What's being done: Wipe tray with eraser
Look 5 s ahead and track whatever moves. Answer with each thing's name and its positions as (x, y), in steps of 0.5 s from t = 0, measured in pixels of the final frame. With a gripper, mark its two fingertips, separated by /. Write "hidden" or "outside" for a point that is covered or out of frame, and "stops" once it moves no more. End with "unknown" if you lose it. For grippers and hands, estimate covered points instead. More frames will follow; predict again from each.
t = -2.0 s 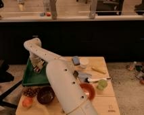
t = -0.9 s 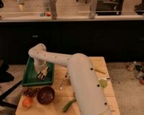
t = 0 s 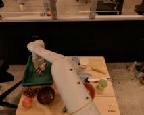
black eraser: (41, 69) (33, 72) (38, 74) (43, 76) (45, 71) (40, 71) (32, 74) (35, 76) (42, 74) (43, 72) (36, 71)
robot's right gripper: (40, 70)/(39, 70) (31, 73)/(30, 73) (32, 77)/(31, 77) (42, 79)/(41, 78) (44, 73)/(43, 72) (40, 71)/(39, 71) (31, 76)/(30, 76) (33, 79)/(33, 79) (43, 77)/(42, 77) (42, 73)/(42, 73) (34, 73)/(33, 73)

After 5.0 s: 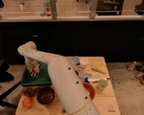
black eraser: (36, 71) (32, 74) (36, 79) (43, 78) (43, 73) (35, 73) (32, 78) (38, 79) (40, 75) (35, 74) (33, 77)
green tray: (38, 71) (38, 71) (38, 73) stops
robot's right gripper: (34, 73)/(33, 73) (30, 75)/(29, 75) (35, 82)/(34, 82) (42, 80)/(41, 80) (42, 74)/(41, 73) (32, 75)/(31, 75) (31, 79)/(30, 79) (37, 82)/(36, 82) (41, 76)/(40, 76) (35, 75)/(34, 75) (29, 78)/(28, 78)

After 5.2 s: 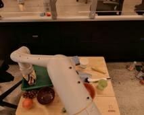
black eraser: (33, 78) (40, 79) (43, 75) (37, 75) (32, 78) (36, 79) (40, 78) (38, 76) (35, 77) (37, 79) (40, 79)
robot's right gripper: (31, 80)/(30, 80) (39, 81)/(38, 81) (42, 77)/(41, 76) (35, 76)/(34, 76) (29, 80)/(28, 80) (35, 82)/(34, 82) (39, 79)/(38, 79) (37, 77)/(36, 77) (31, 79)/(30, 80) (37, 82)/(36, 82) (41, 78)/(40, 78)

